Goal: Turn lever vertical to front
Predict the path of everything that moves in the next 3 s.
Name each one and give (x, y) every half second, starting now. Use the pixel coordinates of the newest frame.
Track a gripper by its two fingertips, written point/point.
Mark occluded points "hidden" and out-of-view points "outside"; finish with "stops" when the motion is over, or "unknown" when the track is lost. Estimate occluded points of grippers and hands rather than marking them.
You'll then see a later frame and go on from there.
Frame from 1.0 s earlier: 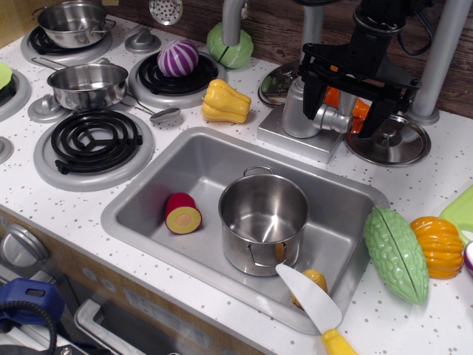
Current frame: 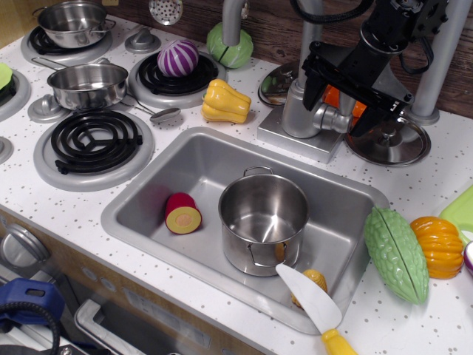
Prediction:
gray faucet lever: (346, 102) (346, 102) (346, 102) (343, 111) (337, 124) (335, 129) (334, 138)
black robot gripper: (307, 109)/(354, 136) (321, 84)/(365, 109) (339, 81)/(364, 94) (331, 96)/(358, 108) (322, 125)/(349, 132) (319, 137)/(346, 143) (316, 151)/(342, 158)

